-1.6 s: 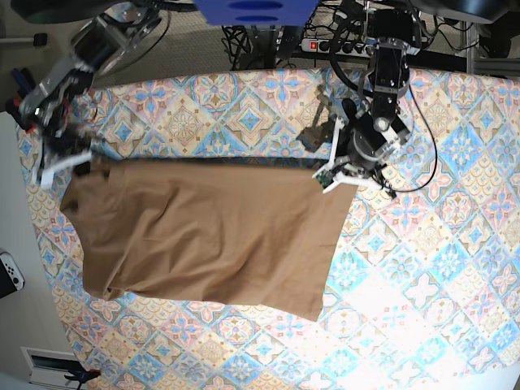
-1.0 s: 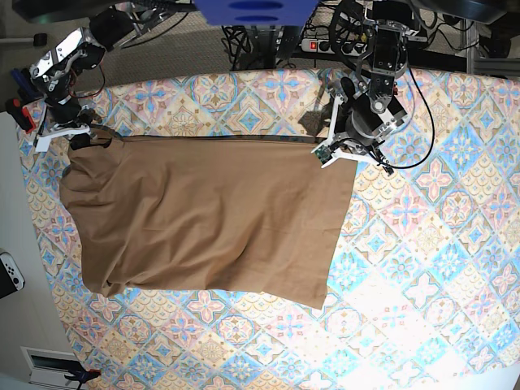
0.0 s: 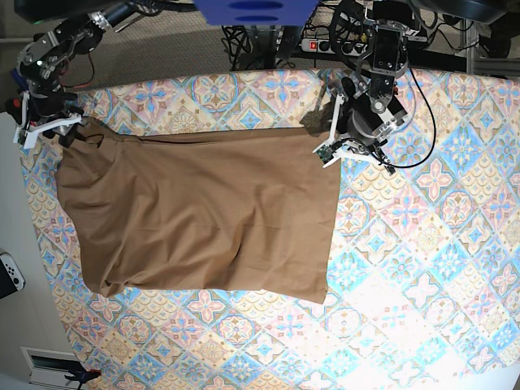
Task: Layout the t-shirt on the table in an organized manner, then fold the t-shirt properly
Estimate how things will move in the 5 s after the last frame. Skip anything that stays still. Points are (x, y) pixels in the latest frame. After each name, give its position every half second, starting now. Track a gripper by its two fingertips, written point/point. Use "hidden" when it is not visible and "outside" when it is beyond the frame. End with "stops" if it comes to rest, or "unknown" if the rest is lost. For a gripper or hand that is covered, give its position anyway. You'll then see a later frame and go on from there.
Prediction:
brown t-shirt: (201, 212) (201, 212) (201, 212) (201, 212) (200, 211) (192, 207) (167, 180) stops
robot's left gripper: (347, 153)/(345, 150) (349, 154)/(346, 150) (349, 154)/(347, 150) (350, 154)/(347, 150) (350, 154)/(347, 150) (350, 154)/(347, 150) (348, 153)/(345, 150) (363, 154)/(347, 147) (359, 138)/(333, 128) (299, 138)/(277, 121) (316, 130)/(295, 119)
robot's right gripper: (74, 135)/(60, 127) (83, 143)/(69, 136) (77, 139)/(56, 131) (79, 140)/(59, 132) (79, 139)/(72, 135) (51, 125)/(51, 125) (66, 122)/(66, 122) (71, 124)/(70, 124) (82, 127)/(81, 127) (82, 126)/(82, 126) (83, 122)/(82, 122)

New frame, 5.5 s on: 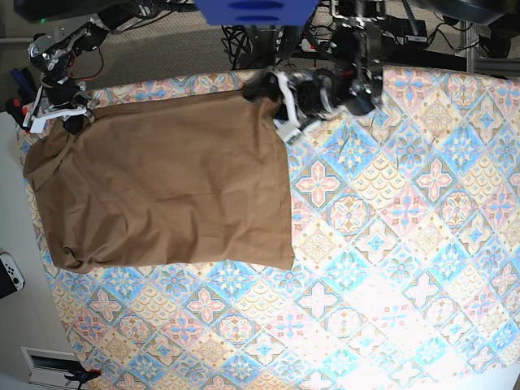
brown t-shirt: (166, 182) (167, 185) (184, 193) (207, 195) (212, 188) (211, 179) (210, 177) (223, 180) (225, 185) (226, 191) (227, 200)
robot's left gripper: (264, 115)/(246, 103) (263, 111)/(259, 108) (306, 135)/(305, 135) (353, 143)/(352, 143) (360, 135)/(359, 135) (361, 131)/(360, 131) (363, 131)/(361, 131) (377, 145)/(376, 144) (373, 155)/(372, 154) (376, 165)/(375, 165) (378, 188)/(377, 187)
robot's right gripper: (83, 122)/(82, 122) (91, 129)/(90, 129) (93, 131)/(92, 131) (106, 136)/(105, 136) (98, 107)/(97, 106) (84, 80)/(84, 80) (80, 90)/(79, 90) (91, 102)/(90, 102) (96, 109)/(95, 108) (108, 120)/(108, 120) (98, 136)/(98, 136)

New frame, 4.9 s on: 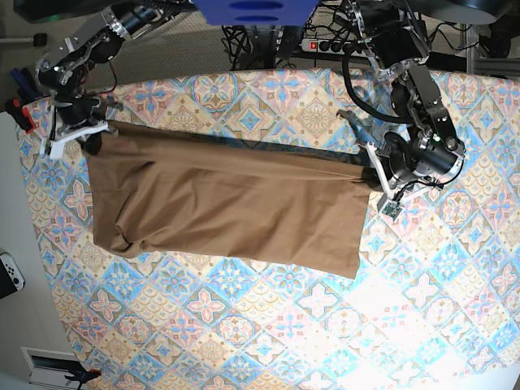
brown t-shirt: (227, 200) (231, 202) (235, 205) (237, 206) (237, 204) (238, 203) (241, 203) (244, 203) (248, 202) (243, 203) (239, 205)
robot's left gripper: (378, 186)/(377, 185) (376, 193)/(375, 192) (393, 187)/(392, 186) (381, 172)/(380, 172) (366, 178)/(365, 178) (377, 157)/(376, 157) (399, 176)/(398, 177) (412, 178)/(410, 178) (401, 168)/(400, 168) (390, 191)/(388, 191) (376, 192)/(375, 191)
robot's right gripper: (99, 141)/(99, 141) (110, 154)/(109, 154) (106, 150)/(105, 150) (109, 174)/(109, 174) (113, 171)/(112, 171) (113, 171)/(112, 170) (119, 164)/(119, 164) (125, 161)/(124, 161) (125, 160)/(125, 160) (136, 148)/(135, 148) (137, 144)/(136, 144)

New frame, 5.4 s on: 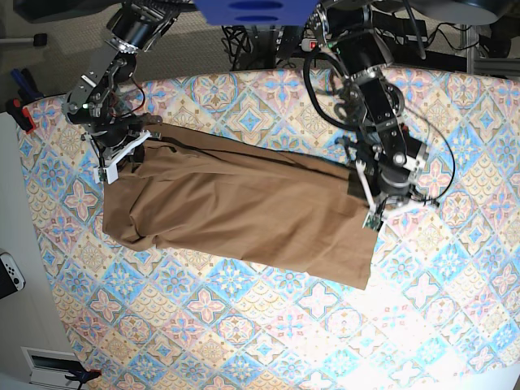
robot's left gripper: (383, 210)/(382, 209) (396, 204)/(395, 203) (396, 202)/(393, 201) (405, 200)/(385, 193) (402, 218)/(381, 213) (406, 218)/(386, 214) (383, 240)/(363, 237) (395, 243)/(376, 241) (407, 225)/(386, 220) (416, 219)/(395, 214) (418, 209)/(397, 203)
robot's right gripper: (142, 143)/(142, 143) (143, 145)/(142, 145) (137, 145)/(136, 145) (128, 156)/(111, 155) (104, 157)/(88, 154) (98, 152)/(82, 148) (102, 152)/(85, 149) (89, 143)/(74, 139) (104, 142)/(90, 138) (107, 125)/(96, 118) (129, 132)/(118, 126)

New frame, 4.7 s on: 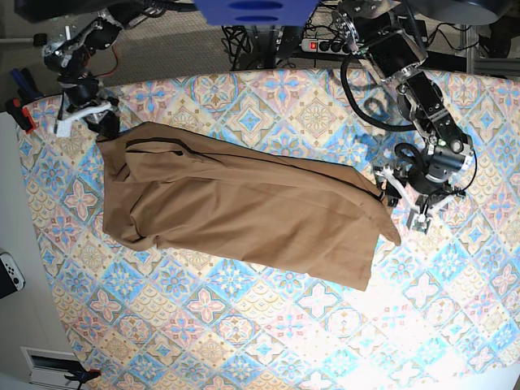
brown t-shirt: (237, 206) (237, 206) (237, 206) (237, 206) (237, 206) (237, 205) (239, 202) (246, 190) (251, 180) (251, 177) (256, 179)
robot's left gripper: (415, 217)/(394, 212) (418, 209)/(398, 203) (430, 205)/(408, 201) (431, 210)/(402, 207) (403, 216)/(376, 210) (377, 218)/(369, 214) (384, 199)/(383, 199) (388, 167)/(387, 166) (387, 153)/(386, 153) (387, 154)/(386, 153) (412, 159)/(382, 149)
robot's right gripper: (120, 126)/(109, 120) (136, 130)/(125, 125) (140, 130)/(129, 126) (140, 130)/(129, 126) (139, 130)/(128, 126) (139, 130)/(129, 126) (135, 125)/(135, 125) (127, 120)/(127, 120) (116, 118)/(116, 117) (120, 123)/(114, 120) (123, 126)/(111, 121)

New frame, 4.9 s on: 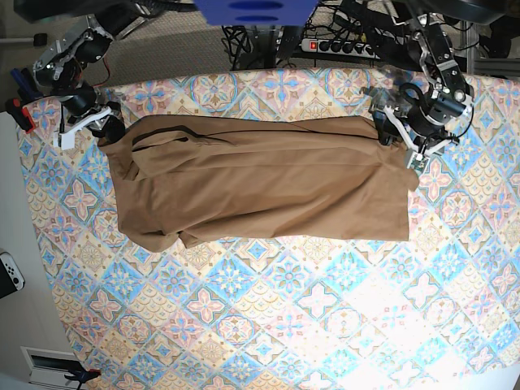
robot's left gripper: (407, 160)/(385, 152) (427, 168)/(395, 162) (428, 182)/(397, 176) (425, 231)/(391, 220) (430, 223)/(396, 213) (430, 220)/(397, 210) (430, 220)/(396, 210) (430, 220)/(396, 210) (428, 217)/(395, 207) stops
robot's right gripper: (123, 126)/(111, 121) (117, 126)/(104, 121) (73, 136)/(58, 131) (96, 212)/(77, 216) (141, 233)/(125, 241) (154, 218)/(138, 224) (155, 206)/(154, 206) (126, 223)/(125, 224) (130, 191)/(119, 196) (121, 203)/(97, 209) (123, 234)/(102, 235)

